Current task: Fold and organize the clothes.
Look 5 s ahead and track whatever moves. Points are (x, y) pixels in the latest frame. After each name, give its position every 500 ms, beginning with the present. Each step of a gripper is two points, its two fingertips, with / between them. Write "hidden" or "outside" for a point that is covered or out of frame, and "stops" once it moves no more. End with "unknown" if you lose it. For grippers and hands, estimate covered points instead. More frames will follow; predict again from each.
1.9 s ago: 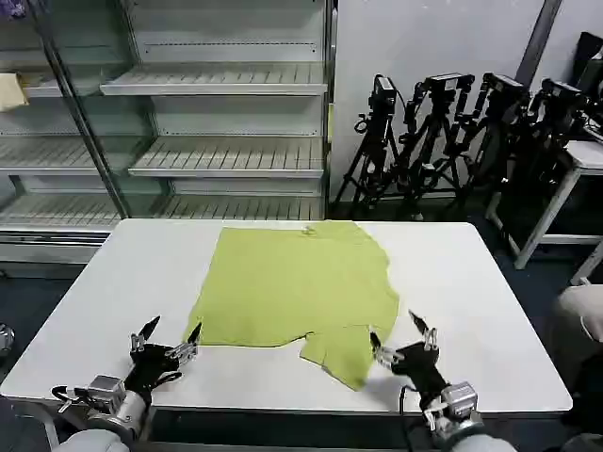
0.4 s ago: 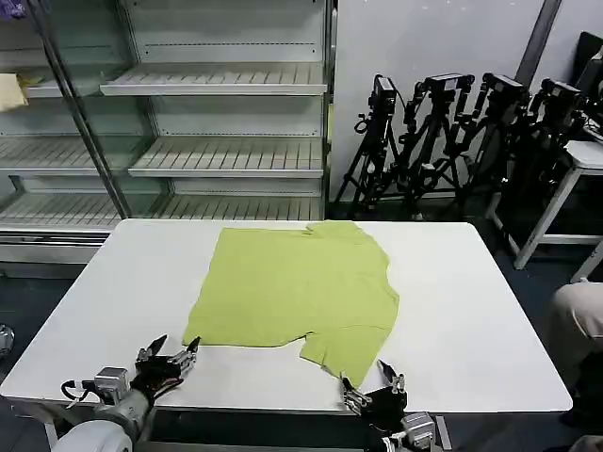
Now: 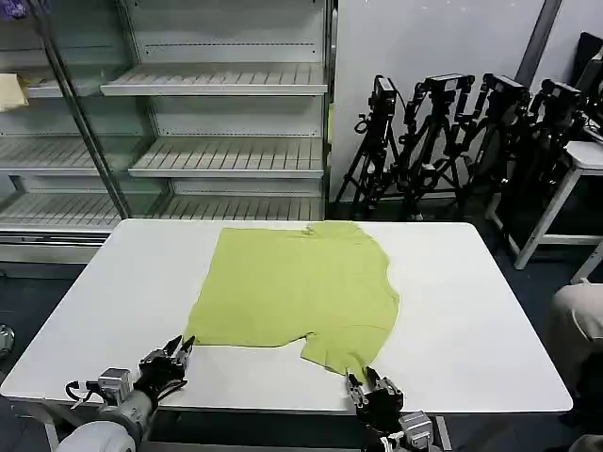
lime green T-shirt: (301, 294) (301, 291) (301, 284) (300, 271) (300, 269) (299, 268) (299, 268) (300, 269) (301, 271) (301, 286) (299, 307)
robot's left gripper: (186, 336)/(187, 336) (191, 321)/(192, 321) (201, 289)/(201, 289) (206, 275)/(206, 275) (193, 275)/(222, 274) (187, 278)/(216, 277) (201, 288)/(202, 288) (206, 296)/(207, 296) (207, 301)/(208, 301) (201, 317)/(202, 317) (194, 344)/(195, 344)
robot's right gripper: (357, 372)/(357, 372) (357, 356)/(357, 356) (366, 313)/(366, 313) (363, 285)/(363, 285) (350, 280)/(378, 272) (362, 284)/(390, 277) (382, 304)/(382, 304) (382, 310)/(382, 310) (383, 314)/(383, 314) (383, 329)/(383, 329) (388, 357)/(388, 357)

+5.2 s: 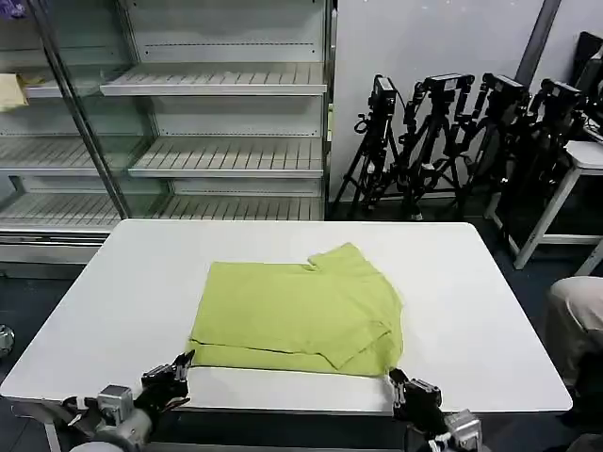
lime green T-shirt: (299, 315) (296, 326) (296, 327) (296, 327) (296, 327) (296, 327) (296, 327) (296, 327) (296, 328) (295, 329) (295, 334)
robot's left gripper: (190, 350)/(191, 350) (161, 361)/(196, 365) (160, 321)/(197, 327) (178, 283)/(210, 288) (186, 263)/(215, 267) (189, 266)/(216, 270) (207, 269)/(208, 269) (209, 270)/(210, 271) (203, 270)/(204, 270) (205, 274)/(205, 274) (204, 284)/(205, 284)
robot's right gripper: (387, 367)/(387, 367) (376, 392)/(410, 378) (397, 350)/(434, 338) (376, 284)/(407, 278) (349, 253)/(377, 249) (338, 249)/(364, 247) (347, 252)/(347, 252) (344, 254)/(344, 254) (345, 251)/(345, 251) (355, 256)/(355, 256) (361, 277)/(361, 277)

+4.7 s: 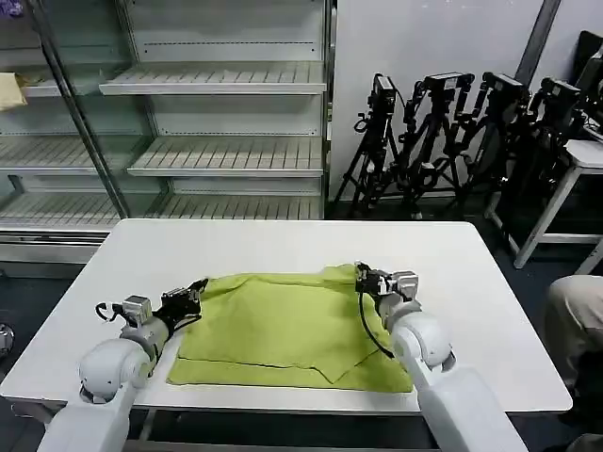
lime green T-shirt: (295, 331) (294, 337) (294, 342) (294, 345) (293, 346) (293, 347) (293, 347) (293, 347) (293, 347) (295, 347) (274, 342)
robot's left gripper: (205, 278)/(206, 278) (205, 290)/(206, 290) (197, 300)/(198, 300) (192, 306)/(193, 306) (189, 312)/(189, 313) (189, 317)/(190, 317) (170, 318)/(202, 324) (168, 325)/(202, 324) (189, 333)/(190, 333) (198, 336)/(199, 336) (175, 316)/(175, 316)
robot's right gripper: (357, 264)/(357, 264) (364, 284)/(364, 284) (368, 296)/(368, 296) (374, 300)/(374, 300) (375, 302)/(375, 302) (378, 309)/(378, 309) (367, 316)/(400, 310) (374, 315)/(407, 308) stops

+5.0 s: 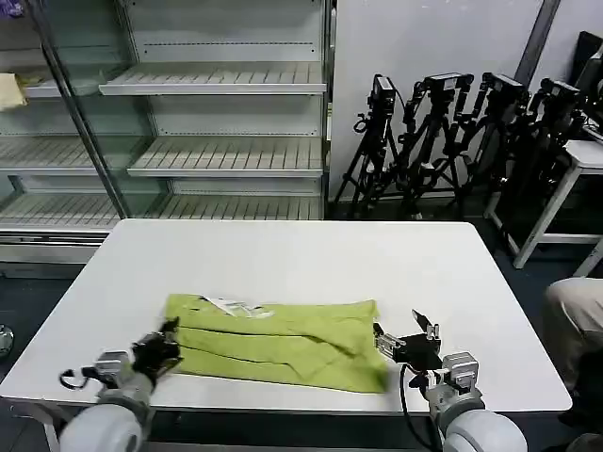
lime green T-shirt: (274, 342) (236, 337) (198, 331) (219, 332) (221, 334) (222, 335) (223, 336) (224, 336) (224, 335) (202, 329) (129, 316)
robot's left gripper: (175, 316)/(175, 316) (82, 285)/(83, 285) (147, 283)/(147, 283) (222, 297)/(223, 297) (232, 299)/(265, 311) (213, 279)/(249, 289) (165, 302)/(200, 303) (186, 317)/(186, 317) (190, 322)/(191, 322) (175, 309)/(175, 309) (67, 272)/(68, 272)

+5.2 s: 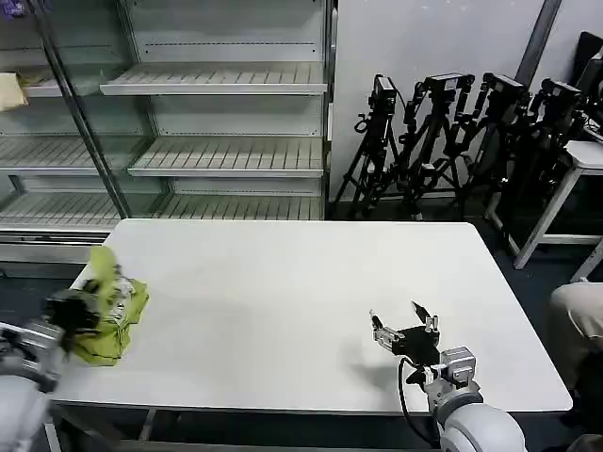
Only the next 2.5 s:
lime green T-shirt: (106, 313) (208, 324) (244, 323) (271, 331) (279, 335) (279, 335)
robot's left gripper: (95, 275)/(95, 275) (233, 306)/(234, 306) (276, 302)/(277, 303) (279, 285)/(313, 291) (233, 263)/(267, 270) (180, 260)/(215, 267)
robot's right gripper: (373, 310)/(408, 302) (378, 308)/(412, 300) (390, 286)/(426, 279) (395, 263)/(431, 256) (385, 256)/(420, 249) (386, 260)/(420, 253)

